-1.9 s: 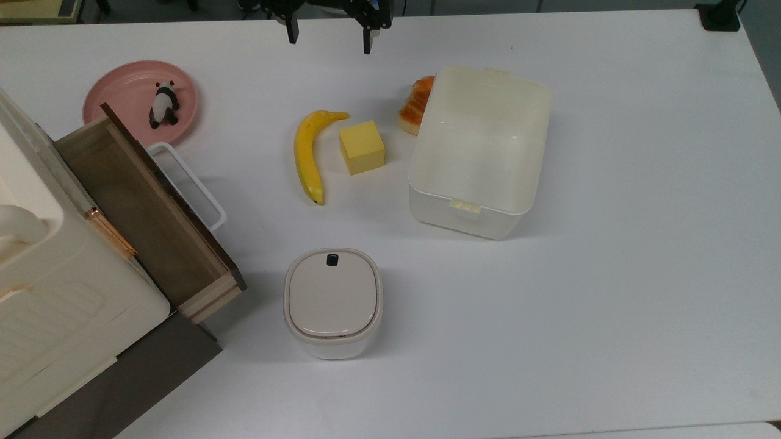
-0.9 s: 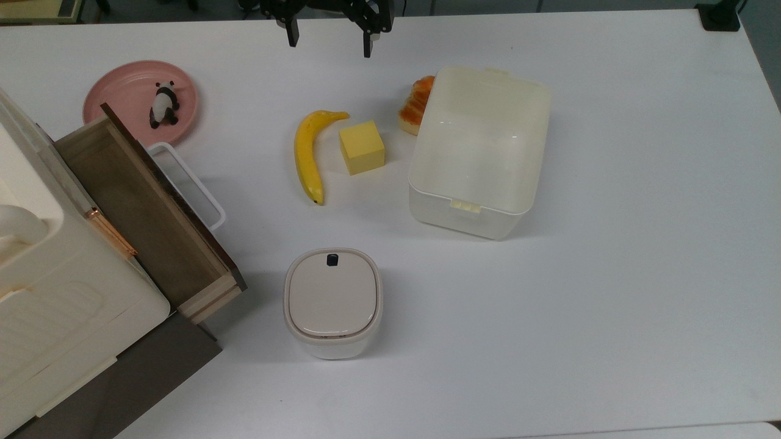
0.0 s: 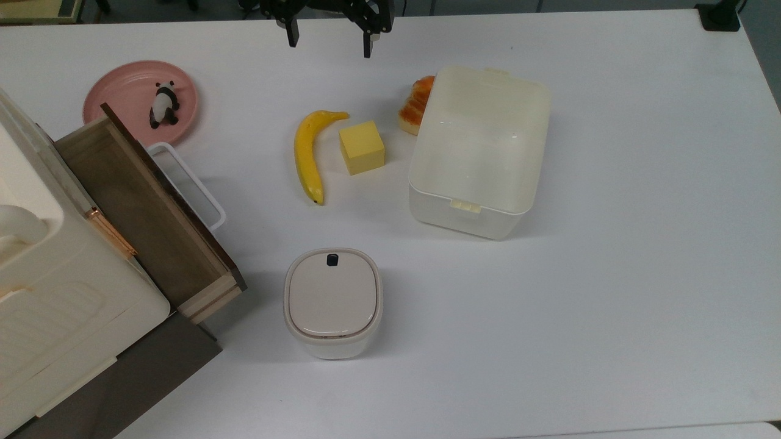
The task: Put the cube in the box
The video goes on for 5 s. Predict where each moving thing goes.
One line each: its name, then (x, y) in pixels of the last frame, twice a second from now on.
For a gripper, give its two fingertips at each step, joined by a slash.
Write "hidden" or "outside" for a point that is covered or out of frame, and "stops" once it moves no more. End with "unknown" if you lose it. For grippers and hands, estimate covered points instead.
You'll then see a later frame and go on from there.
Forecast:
gripper: (297, 44)/(364, 53) (297, 45)/(364, 54) (297, 45)/(364, 54) (303, 47)/(369, 56) (309, 69)/(374, 75) (321, 91)/(383, 91) (329, 98)/(389, 96) (337, 106)/(394, 101) (338, 116)/(394, 111) (339, 117)/(393, 111) (335, 124)/(389, 117)

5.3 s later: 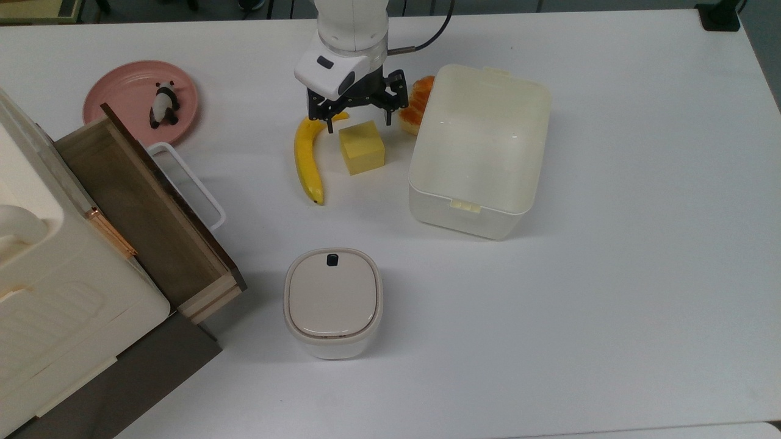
yellow cube: (362, 148) (362, 148) (362, 148) (362, 148) (361, 148) (359, 149) (358, 152) (355, 147) (356, 137) (379, 122) (427, 107)
gripper: (333, 129)/(386, 121) (333, 131)/(385, 123) (334, 143)/(385, 134) (335, 146)/(384, 137) (336, 148)/(381, 140) (343, 149)/(374, 143) (341, 149)/(373, 143) (337, 142)/(369, 139) (335, 135)/(369, 132) (357, 114)/(392, 110) (408, 103)/(443, 98)

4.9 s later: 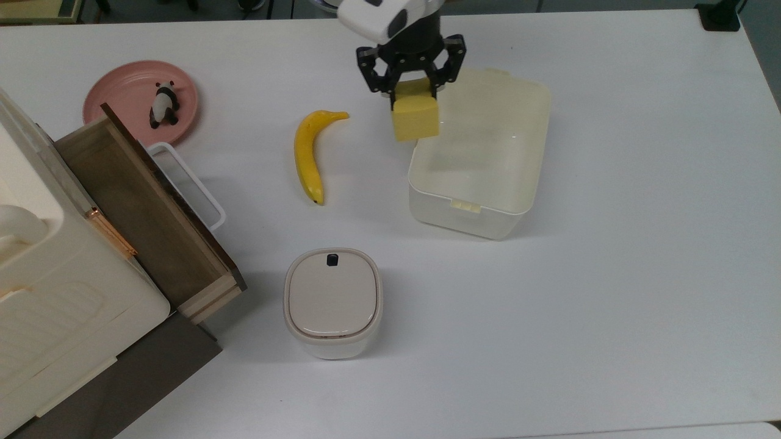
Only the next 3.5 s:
yellow cube: (415, 110) (466, 99) (484, 155) stops
gripper: (394, 105)/(430, 101) (448, 95)/(483, 88) (448, 95)/(504, 82) (432, 89)/(490, 78) (306, 33)/(374, 39) (286, 29)/(353, 40) stops

